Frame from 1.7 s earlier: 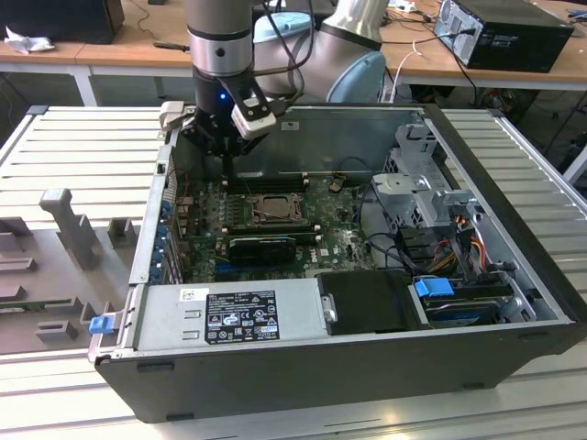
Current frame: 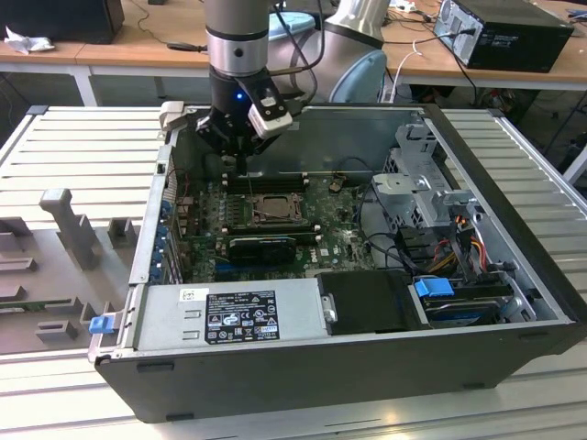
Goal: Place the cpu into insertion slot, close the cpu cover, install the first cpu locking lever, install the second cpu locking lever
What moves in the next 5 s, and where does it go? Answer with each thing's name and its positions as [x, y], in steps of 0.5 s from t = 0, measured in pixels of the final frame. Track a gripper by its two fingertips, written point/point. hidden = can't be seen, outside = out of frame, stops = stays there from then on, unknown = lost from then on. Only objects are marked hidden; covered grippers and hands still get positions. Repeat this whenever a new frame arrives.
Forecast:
metal CPU locking lever: [250, 184] [256, 185] [261, 185] [266, 186] [271, 186] stops
gripper: [242, 174]/[241, 174] [246, 174]/[245, 174] [249, 174]/[249, 174] [251, 174]/[251, 174] [254, 174]/[254, 174] [256, 174]/[256, 174] [258, 174]/[258, 174] [262, 174]/[261, 174] [264, 175]/[264, 175] [266, 174]/[266, 174] [269, 171]/[269, 171]

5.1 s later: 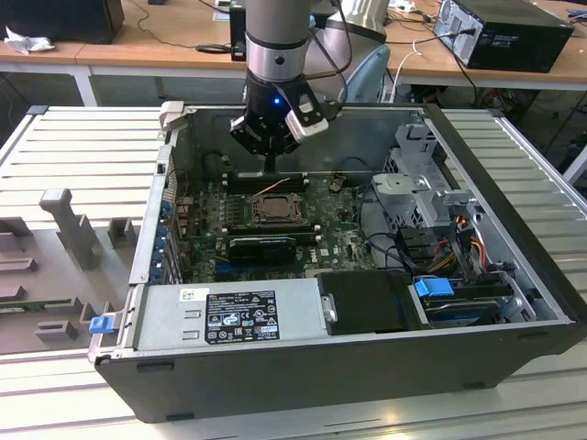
gripper: [270, 172]/[269, 172] [271, 172]/[271, 172] [273, 177]/[272, 177] [276, 178]/[276, 178] [278, 180]/[277, 180] [281, 183]/[281, 183] [282, 187]/[281, 187] [283, 188]/[282, 188] stops

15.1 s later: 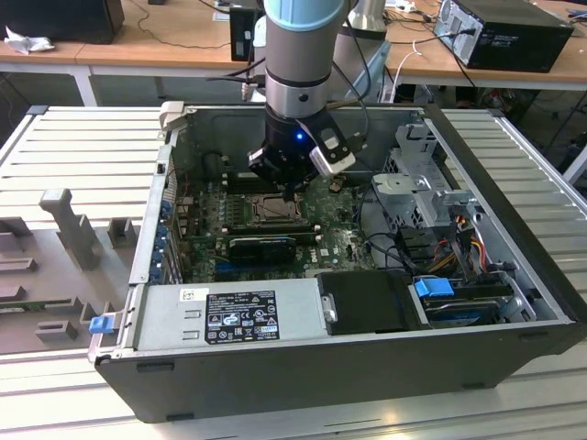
gripper: [289, 199]/[288, 199] [289, 202]/[289, 202] [289, 200]/[289, 200] [290, 203]/[289, 203] [288, 211]/[288, 211] [285, 214]/[285, 214] [273, 213]/[272, 213] [269, 215]/[269, 215] [268, 218]/[268, 218] [263, 220]/[263, 220] [258, 222]/[258, 222]

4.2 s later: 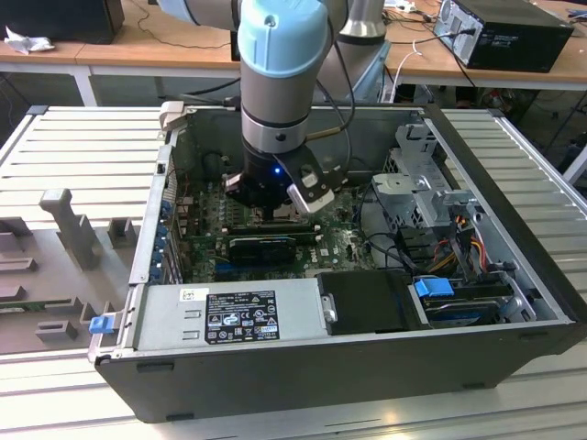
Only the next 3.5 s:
gripper: [268, 219]/[267, 219] [260, 220]/[259, 220] [256, 223]/[256, 223] [255, 223]/[255, 223] [252, 224]/[252, 224] [250, 225]/[249, 225] stops

